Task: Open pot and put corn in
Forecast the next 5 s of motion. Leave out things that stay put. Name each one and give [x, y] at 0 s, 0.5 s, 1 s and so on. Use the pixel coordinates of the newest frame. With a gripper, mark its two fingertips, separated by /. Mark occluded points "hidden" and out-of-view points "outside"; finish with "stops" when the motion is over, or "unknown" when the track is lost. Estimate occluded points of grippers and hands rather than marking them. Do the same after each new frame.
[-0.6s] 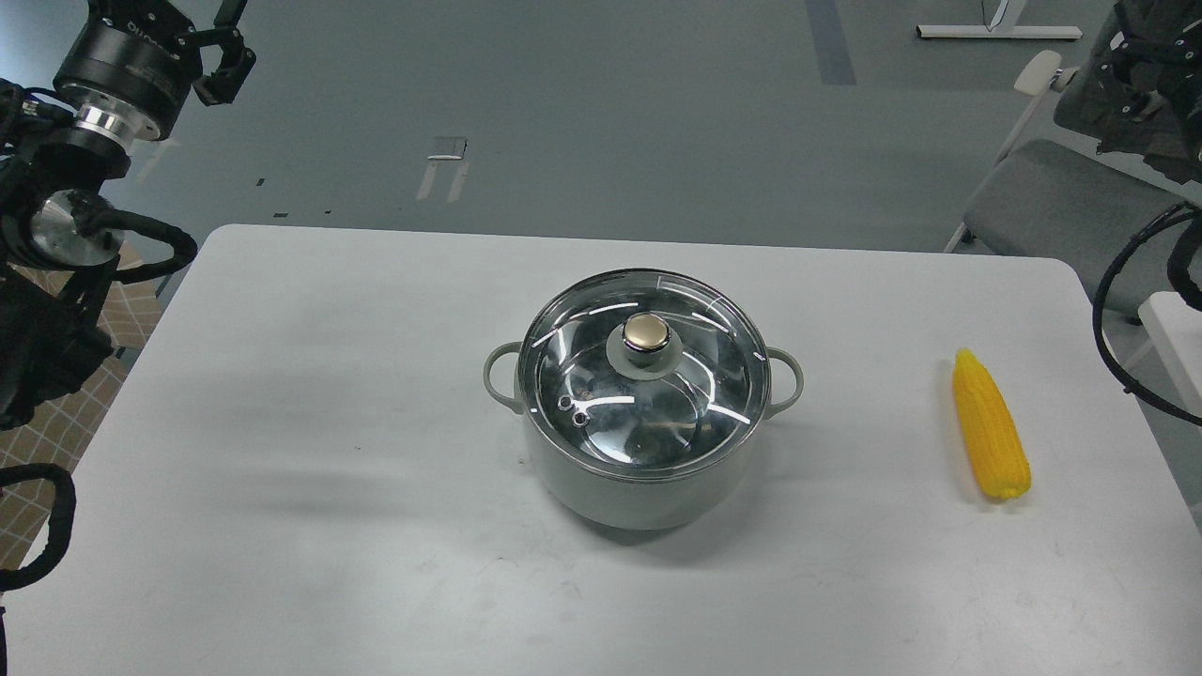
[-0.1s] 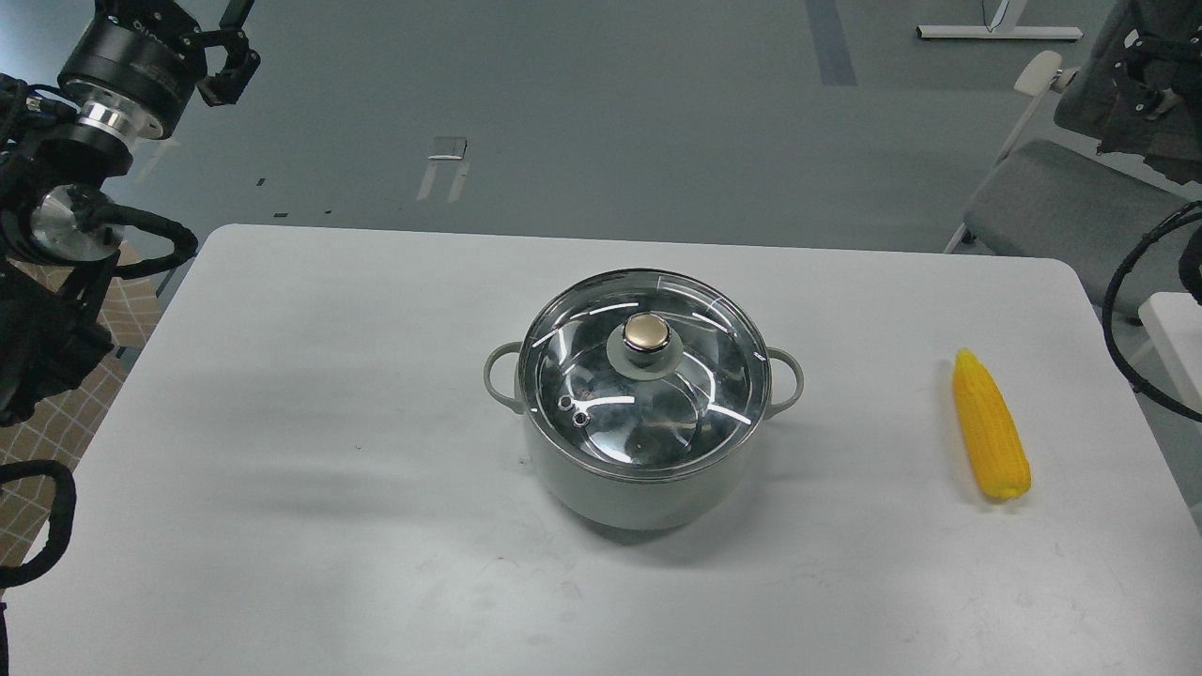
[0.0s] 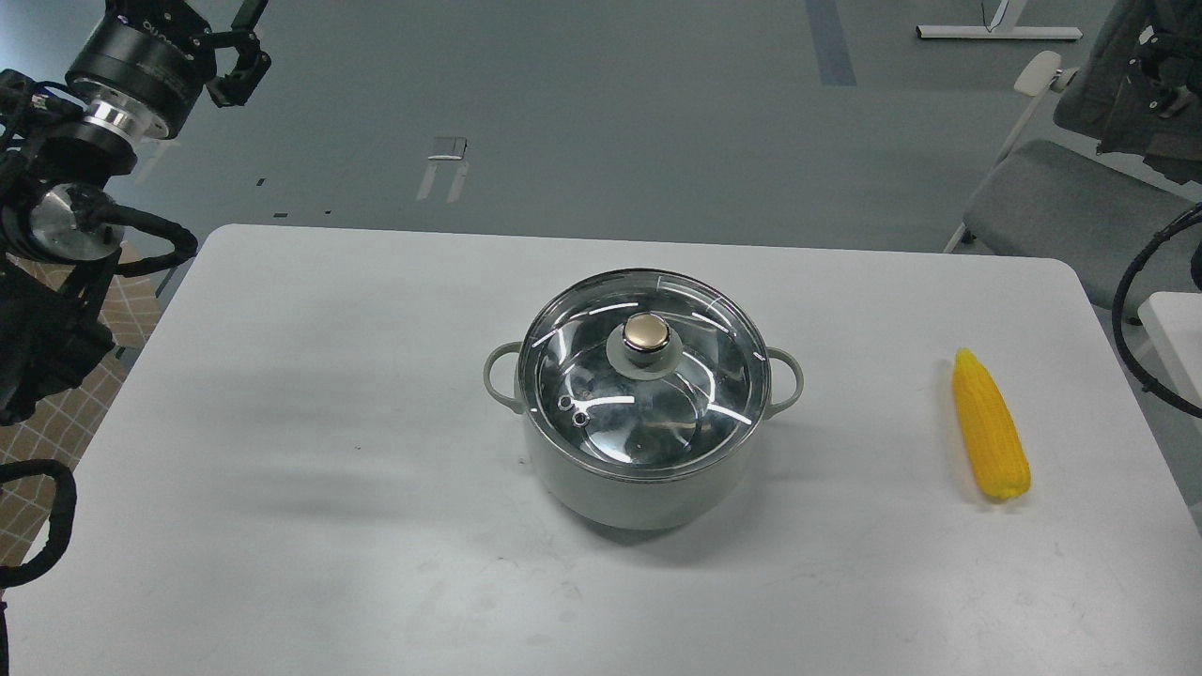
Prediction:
glass pot lid with gold knob: [644, 370] [644, 370] [644, 370] [649, 363] [655, 354] [458, 245] [303, 343] [300, 392] stops
robot's left gripper: outside outside/[478, 2] [671, 293]/[630, 237] [676, 354]/[652, 311] [665, 343]/[657, 330] [489, 194]/[478, 183] [305, 314]/[293, 308] [311, 363]/[280, 354] [320, 360]/[269, 346] outside/[224, 43] outside
robot's right gripper: outside outside/[1195, 30] outside outside outside outside outside outside outside/[1198, 90] [1174, 119]/[1163, 192] [1007, 306]/[1074, 319]

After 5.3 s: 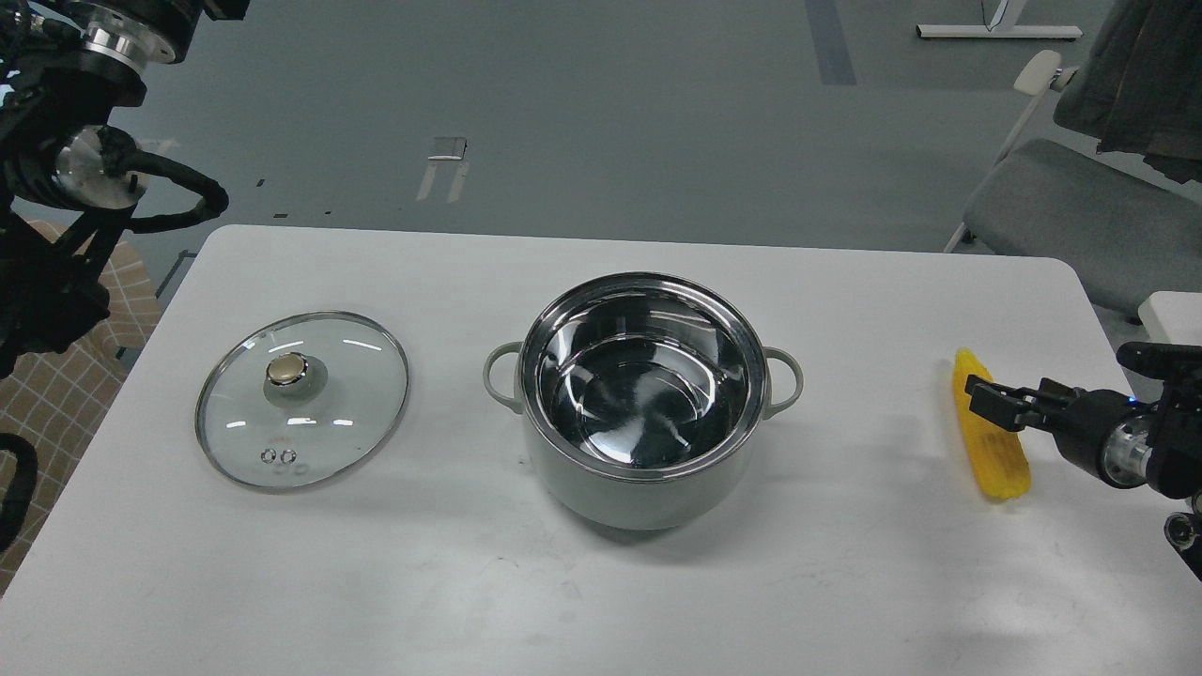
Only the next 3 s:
yellow corn cob: [992, 426] [995, 430] [919, 264] [749, 293] [661, 370] [664, 397] [663, 400]
robot's right gripper: [973, 380]/[1030, 384] [974, 406]/[979, 407] [948, 228]/[948, 228] [686, 284]/[701, 285] [634, 321]/[679, 322] [652, 210]/[704, 219] outside

